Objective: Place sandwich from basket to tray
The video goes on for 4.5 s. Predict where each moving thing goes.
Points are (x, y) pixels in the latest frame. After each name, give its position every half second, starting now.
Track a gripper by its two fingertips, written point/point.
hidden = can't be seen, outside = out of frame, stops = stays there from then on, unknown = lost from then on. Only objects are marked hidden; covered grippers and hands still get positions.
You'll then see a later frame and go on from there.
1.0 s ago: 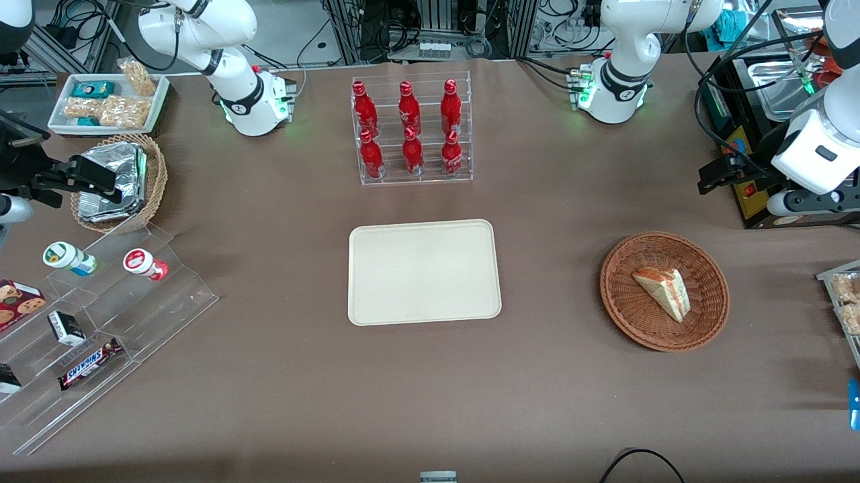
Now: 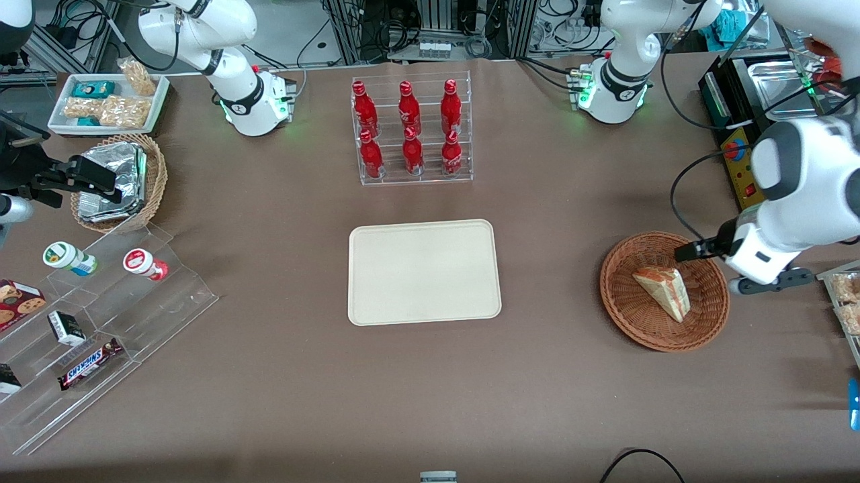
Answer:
triangular sandwich: (664, 291) (664, 291) (664, 291) (658, 290) (620, 280) (521, 276) (451, 272) (433, 271) (429, 270) (425, 270)
gripper: (679, 257)/(720, 249) (668, 278)/(698, 260) (663, 297)/(681, 270) (661, 288)/(668, 276) (627, 266)/(632, 263) (514, 256)/(520, 254) (442, 256)/(448, 255) (426, 255)/(431, 254) (411, 262)/(432, 257) (456, 248)/(496, 238)

